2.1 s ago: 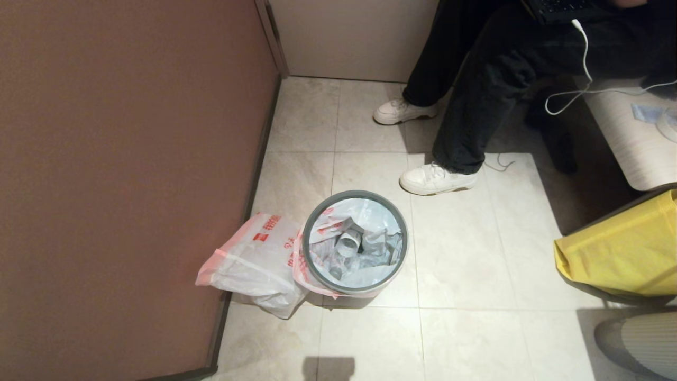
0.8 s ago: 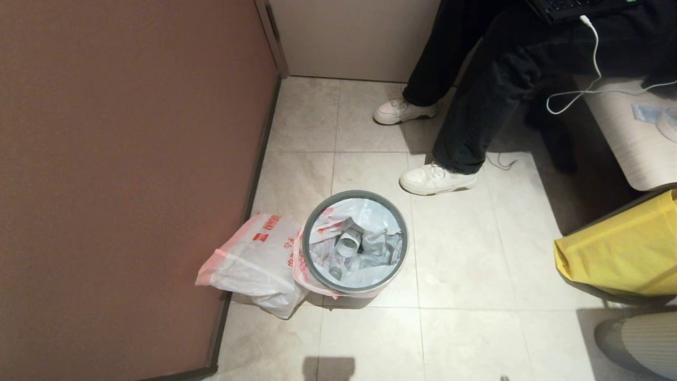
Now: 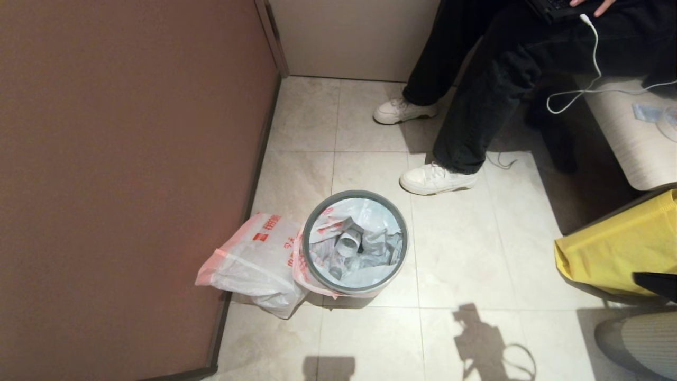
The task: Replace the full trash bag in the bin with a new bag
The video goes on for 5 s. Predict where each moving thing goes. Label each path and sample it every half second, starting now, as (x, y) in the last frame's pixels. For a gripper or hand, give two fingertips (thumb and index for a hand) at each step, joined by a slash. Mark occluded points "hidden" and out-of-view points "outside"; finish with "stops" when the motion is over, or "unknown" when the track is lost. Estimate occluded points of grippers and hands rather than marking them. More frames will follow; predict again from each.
gray bin rim ring: (355, 241) (355, 241) (355, 241) (355, 241) (355, 241) (356, 241) (359, 240) (360, 239) (382, 238) (438, 242) (509, 259)
human hand: (571, 4)/(596, 15) (574, 2)/(590, 12) (575, 0)/(587, 10) (573, 0)/(585, 9) (572, 0)/(582, 9) stops
robot's right gripper: (634, 272)/(635, 272) (465, 249)/(466, 249) (395, 262)/(410, 254) (378, 247)/(407, 231) (387, 227)/(422, 212) (396, 224)/(419, 215) (407, 215)/(409, 214) (407, 210)/(409, 210) (422, 208)/(424, 207) (508, 208)/(510, 208) (580, 240)/(583, 240)

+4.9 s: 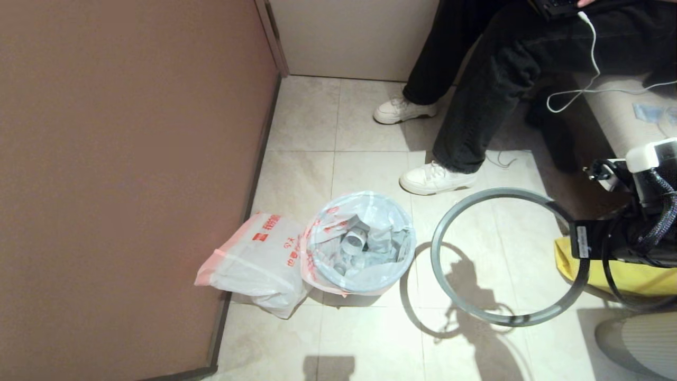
gray bin rim ring: (510, 257) (507, 263) (524, 282) (483, 293) stops
robot's right gripper: (576, 236)/(579, 236) (565, 252)/(567, 252) (577, 273)/(579, 274) (564, 281)/(594, 285) (550, 283)/(598, 285) (516, 280)/(549, 276) (466, 263)/(466, 263) (395, 248)/(395, 247) (362, 236)/(369, 232) (354, 224)/(377, 209) (366, 222)/(396, 205)

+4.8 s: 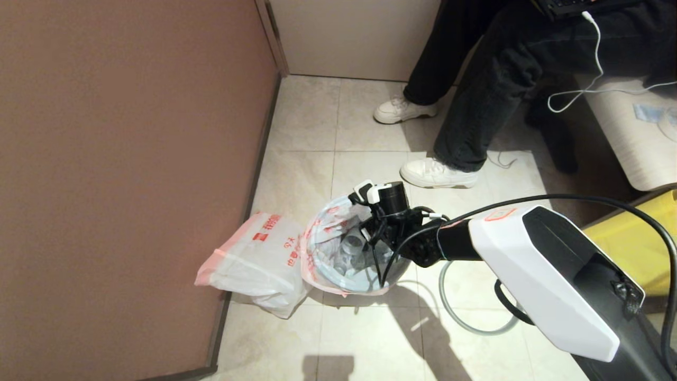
robot's right gripper: (363, 221)/(391, 204) (370, 219)/(394, 206) (379, 214)/(380, 213) (374, 220)/(375, 220) (373, 213)/(373, 213) (373, 205)/(374, 205) (360, 212)/(384, 206) (357, 218)/(389, 207) (363, 231)/(388, 220) (375, 230)/(376, 229) (363, 237)/(364, 237)

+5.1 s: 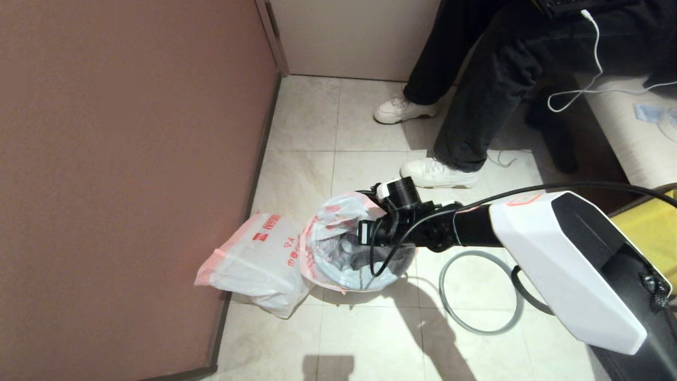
robot's right gripper: (362, 235)/(362, 235) (354, 212)/(354, 212) (369, 182)/(370, 182) (380, 199)/(386, 201) (389, 206)/(421, 212) (445, 220)/(482, 228) (462, 219)/(463, 219) (466, 214)/(466, 215) (444, 227)/(451, 239) (422, 233)/(431, 249) (425, 214)/(432, 232)

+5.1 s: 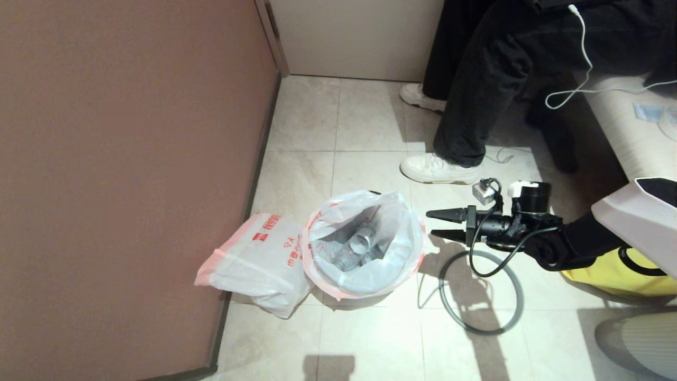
full white trash bag with red trim: (364, 244) (364, 244) (363, 244) (362, 244) (359, 244) (357, 244) (354, 243) (353, 242) (354, 231) (361, 192) (406, 140)
robot's right gripper: (425, 213)/(432, 231) (413, 210)/(420, 228) (416, 197)/(414, 223) (411, 217)/(413, 236) (396, 225)/(398, 246) (389, 233)/(389, 253) (381, 242)/(381, 243) (380, 238)/(380, 239) (380, 189)/(380, 190) (382, 100)/(382, 102) outside

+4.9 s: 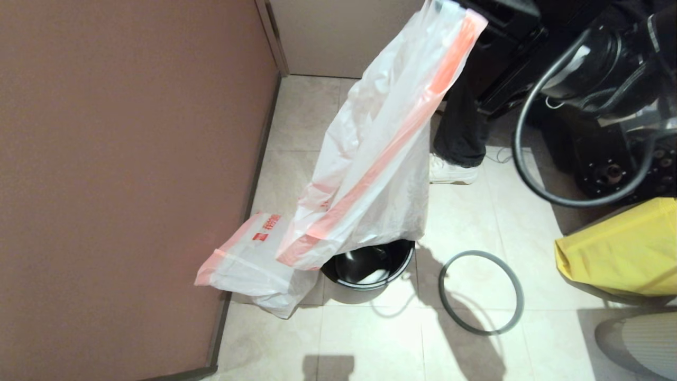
full white trash bag with red trim: (376, 148) (490, 116) (555, 132) (551, 205) (546, 232) (541, 245) (540, 246) (538, 246) (526, 246) (517, 246) (516, 247)
robot's right gripper: outside outside outside (627, 136)/(626, 137) (634, 168)/(621, 187) (601, 211)/(584, 234) (595, 222)/(583, 241) (574, 214)/(576, 230) (534, 222)/(559, 237) (554, 199)/(595, 212) (550, 201)/(603, 211)

